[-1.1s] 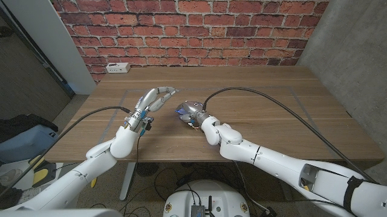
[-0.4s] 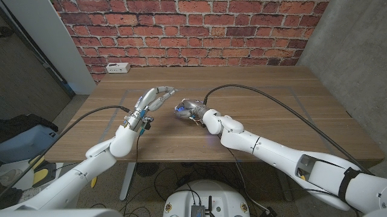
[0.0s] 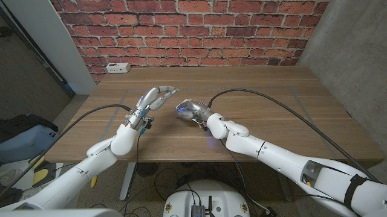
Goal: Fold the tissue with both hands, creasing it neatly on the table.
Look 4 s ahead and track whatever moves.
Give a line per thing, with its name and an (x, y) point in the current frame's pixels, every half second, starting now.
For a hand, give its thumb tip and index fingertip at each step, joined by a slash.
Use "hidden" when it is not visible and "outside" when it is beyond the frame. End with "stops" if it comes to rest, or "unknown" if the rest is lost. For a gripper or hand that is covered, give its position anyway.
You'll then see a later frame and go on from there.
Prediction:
right robot hand: (178, 113)/(177, 108) (181, 109)/(180, 106) (183, 110)/(180, 108) (185, 112)/(185, 109) (186, 113)/(188, 110) (186, 112)/(187, 109) (183, 107)/(183, 104) (184, 100)/(184, 97) (189, 94)/(189, 90)

